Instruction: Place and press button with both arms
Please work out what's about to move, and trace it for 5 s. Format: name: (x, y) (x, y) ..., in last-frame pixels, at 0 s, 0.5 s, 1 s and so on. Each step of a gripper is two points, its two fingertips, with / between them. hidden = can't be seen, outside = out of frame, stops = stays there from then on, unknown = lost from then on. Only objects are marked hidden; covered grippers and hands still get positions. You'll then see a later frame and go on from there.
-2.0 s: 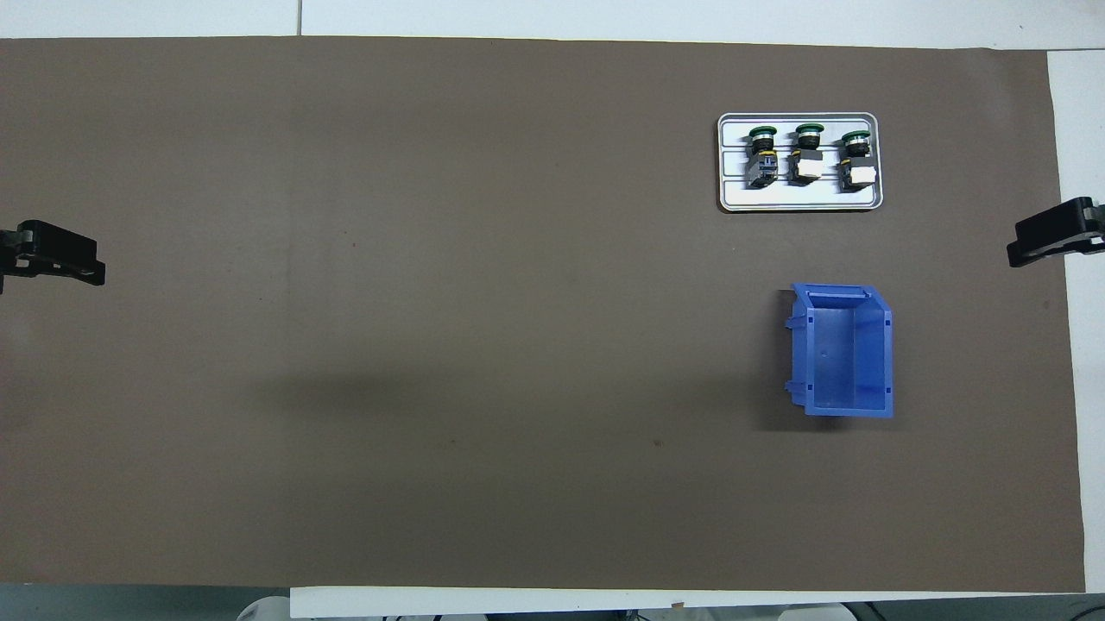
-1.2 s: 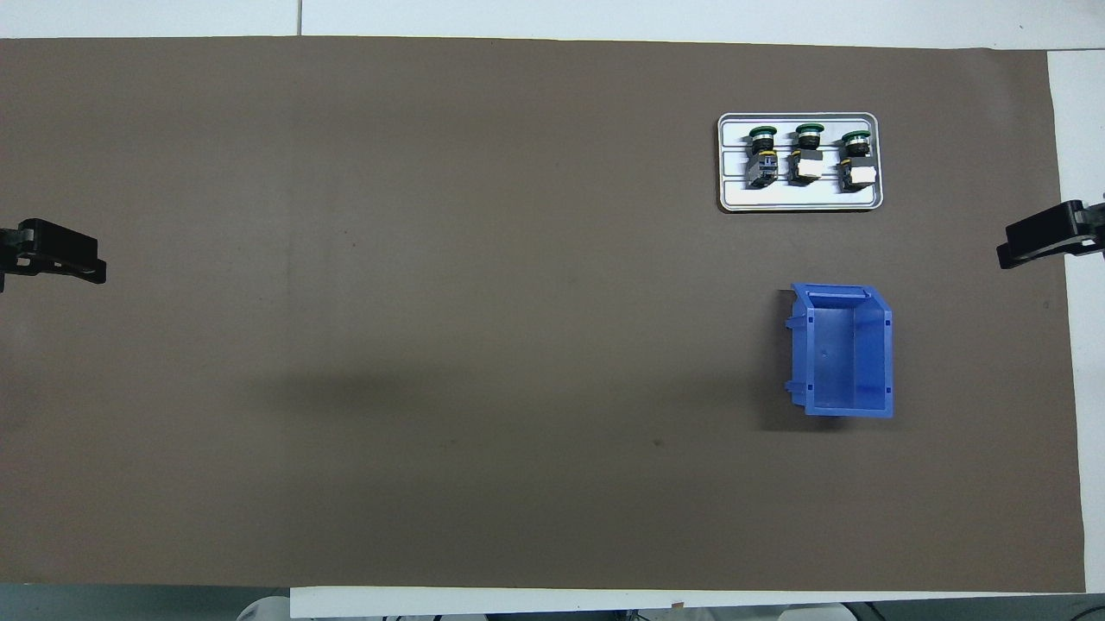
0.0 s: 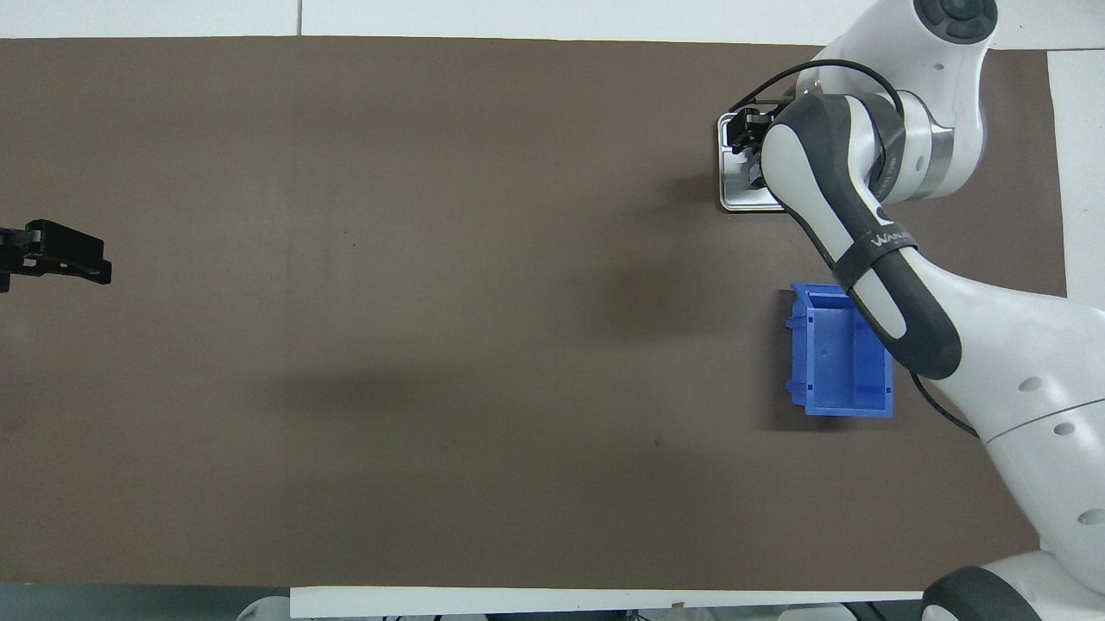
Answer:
robot's left gripper: (98, 273)/(1, 281) (99, 273)/(2, 281) (108, 274)/(12, 281) (124, 277)/(28, 281) (119, 277)/(23, 281) (108, 275)/(11, 283) (106, 274)/(9, 284) (91, 274)/outside (95, 275)/outside (96, 278)/outside (108, 279)/(14, 308)
robot's right gripper: (792, 147)/(738, 148) (790, 153)/(739, 156) (781, 164)/(738, 168) (770, 171)/(749, 172) (754, 182)/(730, 181) (585, 275)/(564, 263) (515, 323)/(505, 302) (517, 336)/(514, 315) (523, 346)/(520, 325) (532, 342)/(522, 289) (736, 257)/(687, 206)

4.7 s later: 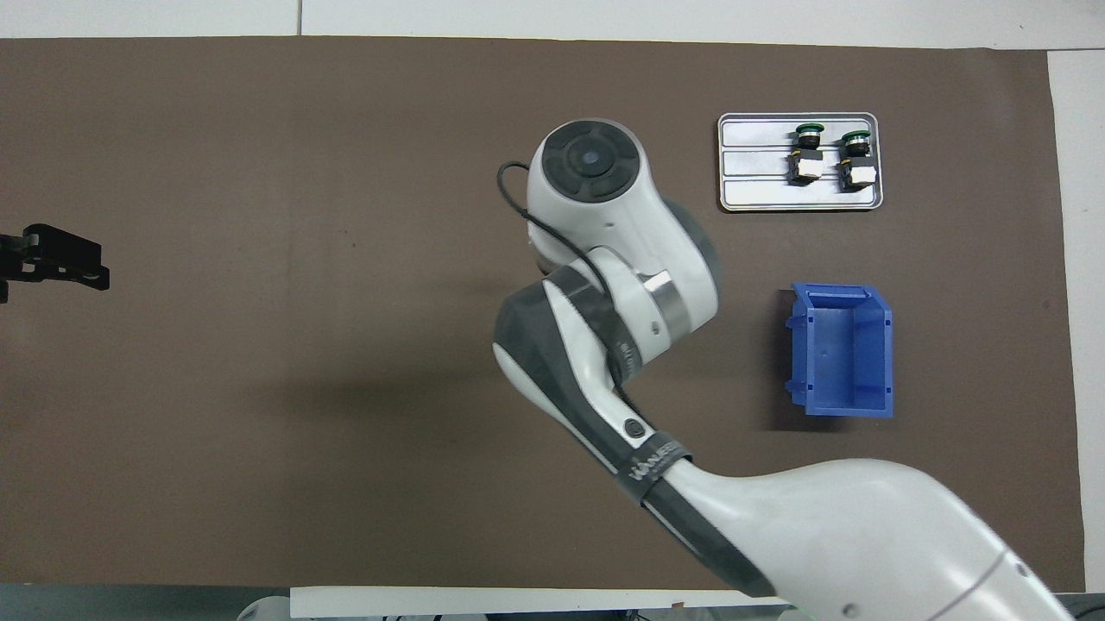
robot's left gripper: (96, 279)/outside (143, 278)/(54, 317) (253, 272)/(181, 325) (344, 277)/(283, 331) (408, 271)/(361, 330) (472, 289)/(438, 350) (505, 287)/(493, 351) (533, 301)/(531, 363) (534, 300)/(535, 361) (536, 309)/(536, 352) (538, 316)/(539, 338)
robot's right gripper: (579, 308)/(556, 253) (852, 238)/(786, 195) (1036, 245)/(940, 225) outside/(1020, 253) outside/(1013, 256) outside/(1010, 261) (1102, 258)/(1001, 262) stops

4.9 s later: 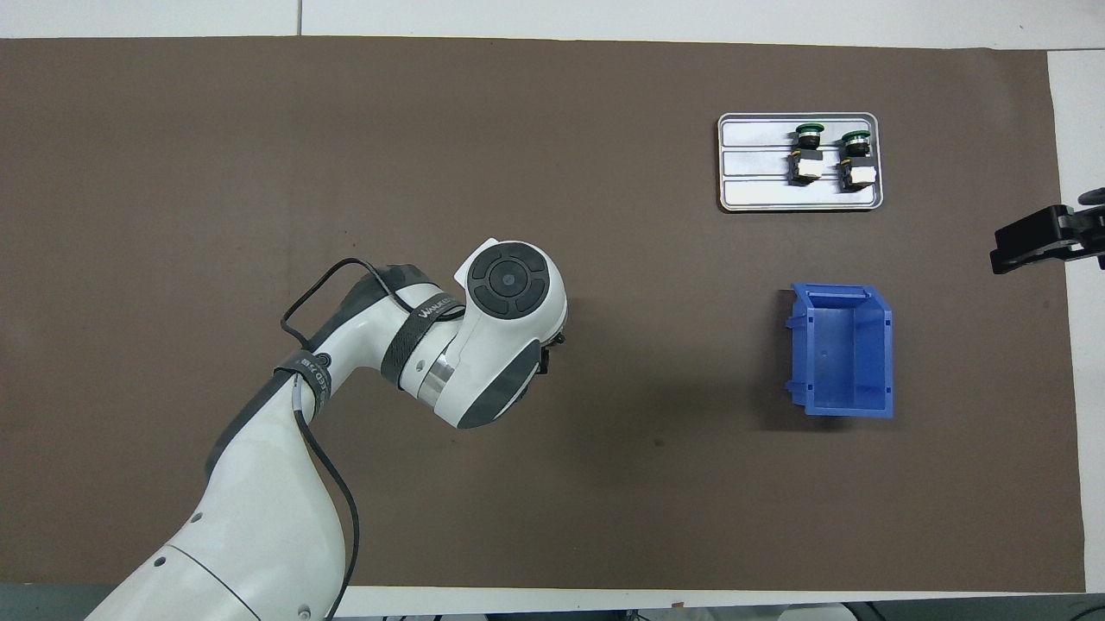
green push button: hidden hidden (461, 279) (466, 297) (465, 301) (461, 300) (455, 303) (449, 312) (452, 312) (457, 317) (460, 320)
robot's left gripper: (538, 317)/(539, 338) (523, 285)/(525, 307) (461, 266)/(462, 289) (462, 291)/(462, 314) (464, 292)/(463, 315) (461, 287)/(460, 311) (449, 289)/(451, 313) (447, 299)/(450, 321) (449, 298)/(454, 320) (455, 303)/(460, 324) (458, 304)/(463, 326)

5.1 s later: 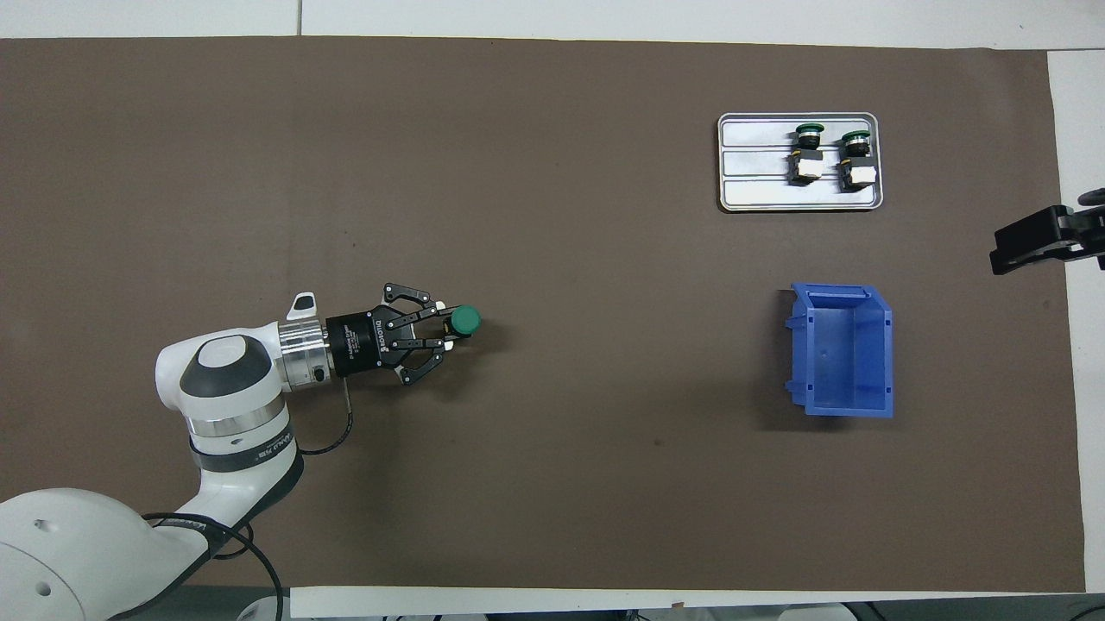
robot's left gripper: (459, 307)/(464, 328) (459, 309)/(464, 331) (452, 303)/(459, 333) (438, 288)/(452, 349) (432, 278)/(448, 340) (428, 270)/(445, 334) (417, 272)/(424, 340) (412, 271)/(400, 338) (371, 256)/(338, 316) (390, 280)/(348, 319) (428, 316)/(425, 317)

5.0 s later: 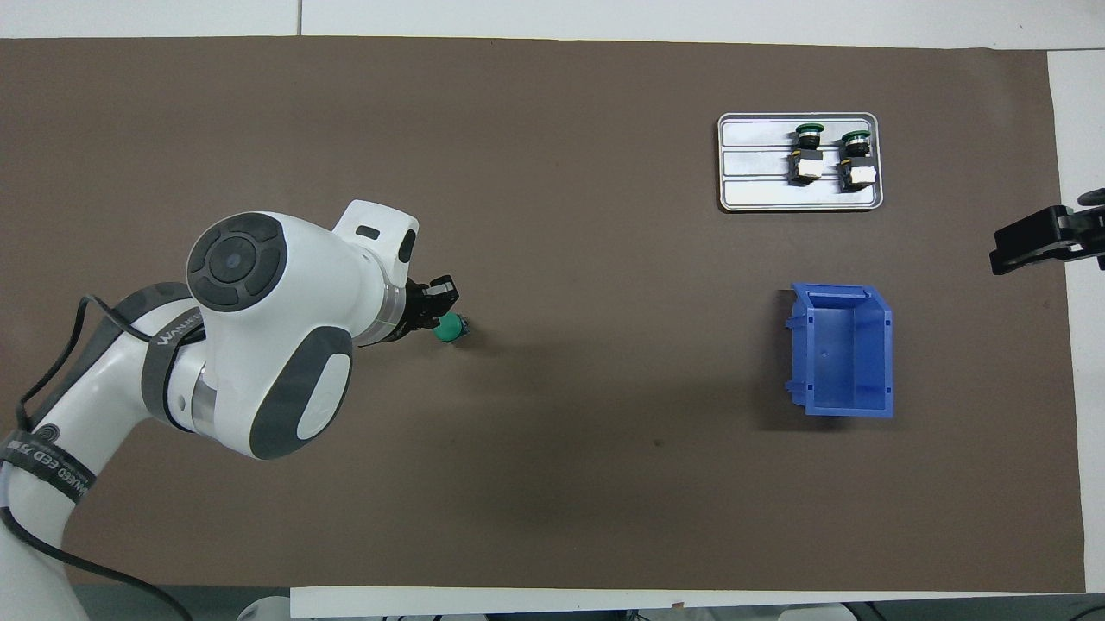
robot's left gripper: (430, 317)/(428, 317) (438, 316)/(437, 316) (439, 316)/(438, 317) (441, 320)/(441, 320) (445, 322)/(444, 322) (435, 311)/(425, 316) (372, 267)/(309, 299) (233, 265)/(160, 291) (135, 280)/(50, 303) (82, 283)/outside (78, 275)/outside
robot's right gripper: (1102, 259)/(1001, 263) (1102, 259)/(1001, 263) (1102, 259)/(1001, 263) (1102, 259)/(1001, 263) (1102, 259)/(1001, 263) (1102, 259)/(1001, 263) (1067, 254)/(974, 265) (752, 275)/(661, 283) (492, 324)/(418, 316) (472, 306)/(406, 299) (475, 317)/(413, 324)

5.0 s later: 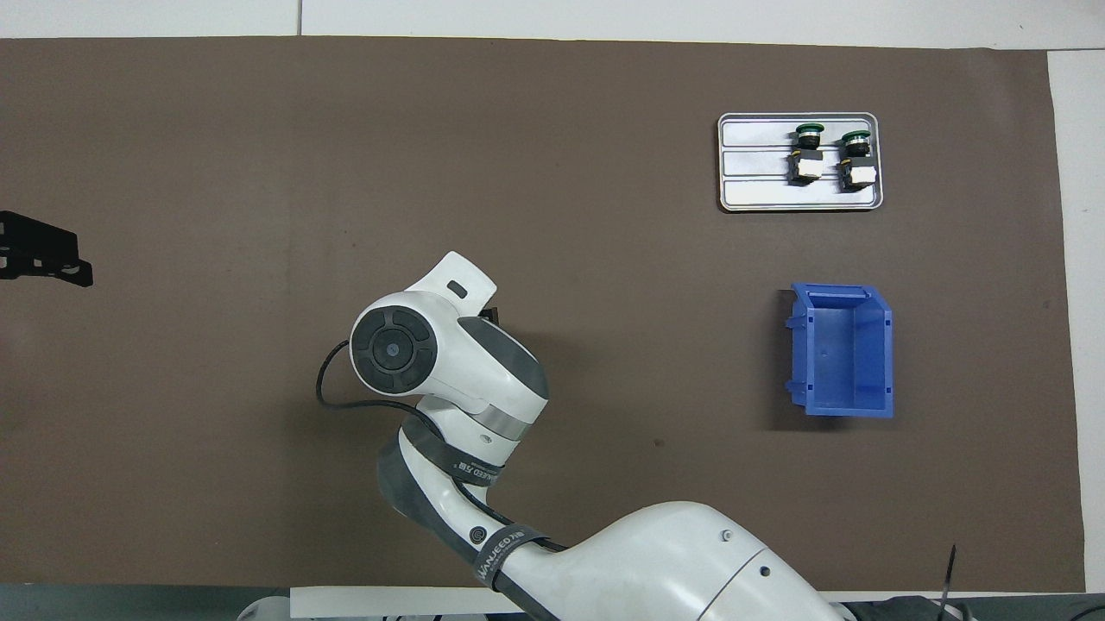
green push button: hidden hidden hidden hidden hidden hidden hidden (860, 303) (855, 306) (851, 309) (839, 323)
robot's left gripper: (78, 276)/outside (70, 273)/outside (51, 265)/outside (44, 271)/outside (43, 272)/outside (32, 279)/outside (40, 283)/outside (40, 284)/outside (35, 288)/outside (37, 289)/outside (26, 274)/outside
robot's right gripper: (475, 316)/(413, 322) (480, 322)/(421, 332) (472, 324)/(429, 333) (477, 316)/(449, 321) (683, 226)/(650, 233) (867, 270)/(835, 279) (874, 299)/(844, 306) (865, 313)/(836, 320) (861, 321)/(832, 327) (857, 315)/(828, 321) (879, 298)/(826, 309)

